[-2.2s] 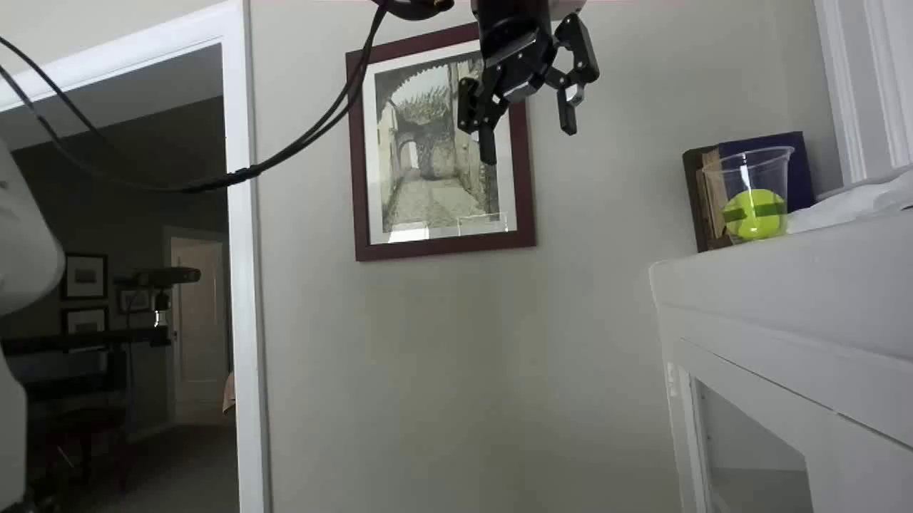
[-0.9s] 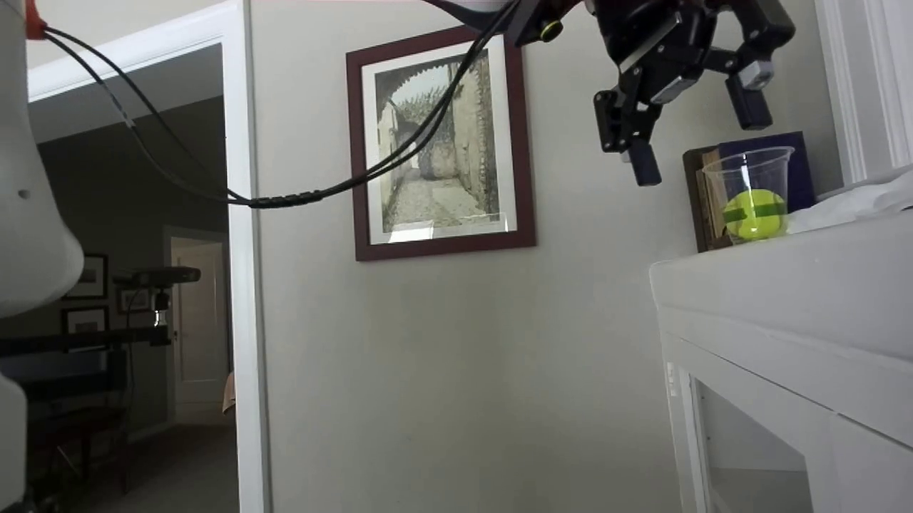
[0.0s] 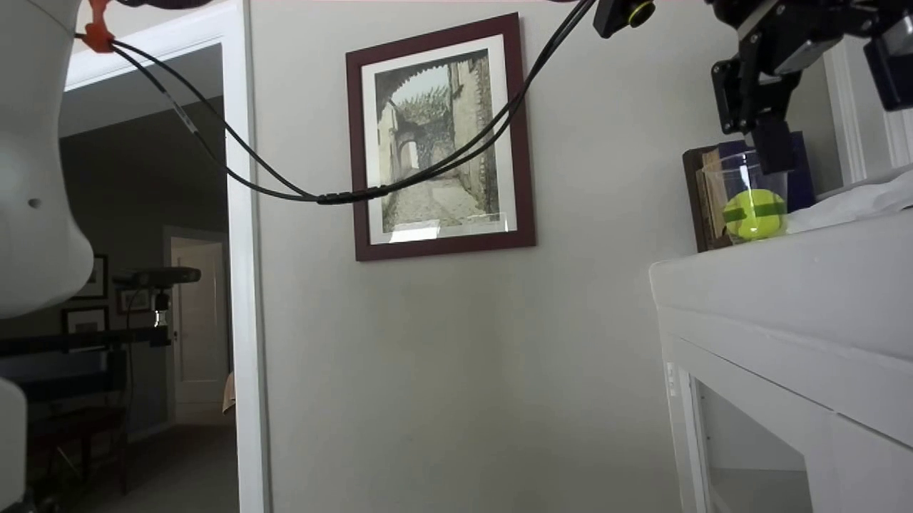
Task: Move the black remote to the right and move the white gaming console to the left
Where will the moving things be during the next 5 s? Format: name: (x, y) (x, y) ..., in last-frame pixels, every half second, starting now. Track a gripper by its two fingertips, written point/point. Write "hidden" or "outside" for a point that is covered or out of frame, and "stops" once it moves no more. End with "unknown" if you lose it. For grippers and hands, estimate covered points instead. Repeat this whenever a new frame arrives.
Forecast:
black robot gripper: (779, 170)/(900, 105) (841, 174)/(912, 112) (892, 182)/(912, 123) (912, 185)/(912, 144) (912, 177)/(912, 153) outside outside outside outside outside outside

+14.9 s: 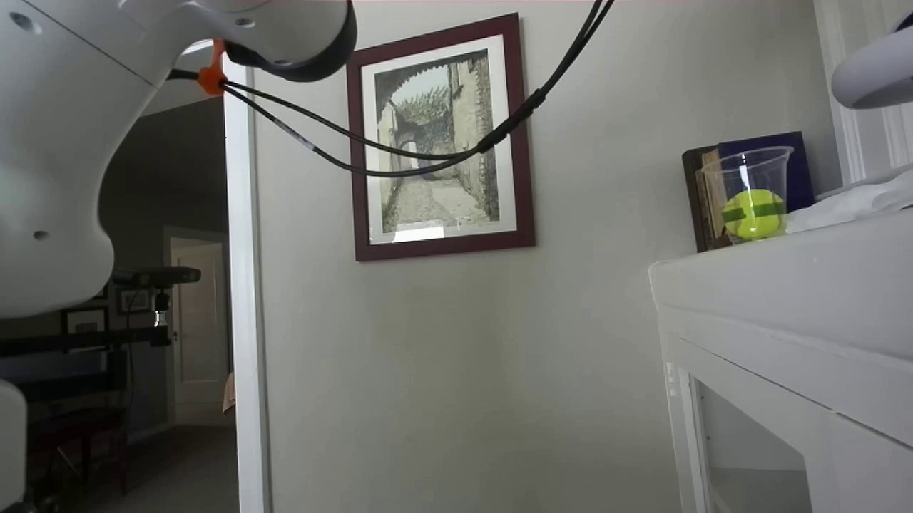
white game controller: (887, 63) (883, 72) (879, 81) (871, 83) (862, 85) (854, 88) (844, 93) (830, 109) (830, 125) (834, 140) (837, 155)
black robot gripper: outside outside (880, 6)/(912, 0) (862, 14)/(901, 4) (845, 23)/(888, 9) (837, 28)/(875, 17) (833, 35)/(857, 30) (822, 51)/(827, 48) (828, 64)/(821, 61) (839, 76)/(821, 73) (850, 88)/(822, 86)

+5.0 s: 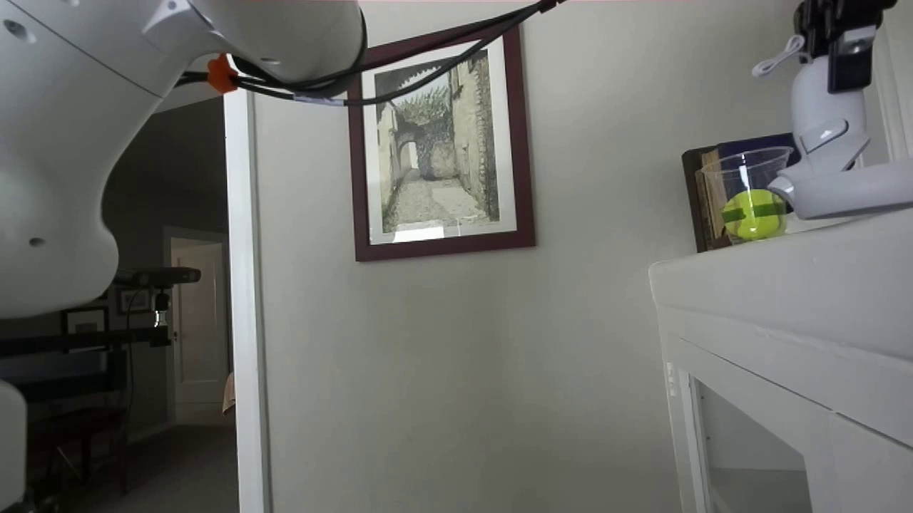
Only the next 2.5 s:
black robot gripper: (850, 88)/(822, 86) (862, 87)/(826, 87) (873, 85)/(831, 88) outside outside outside

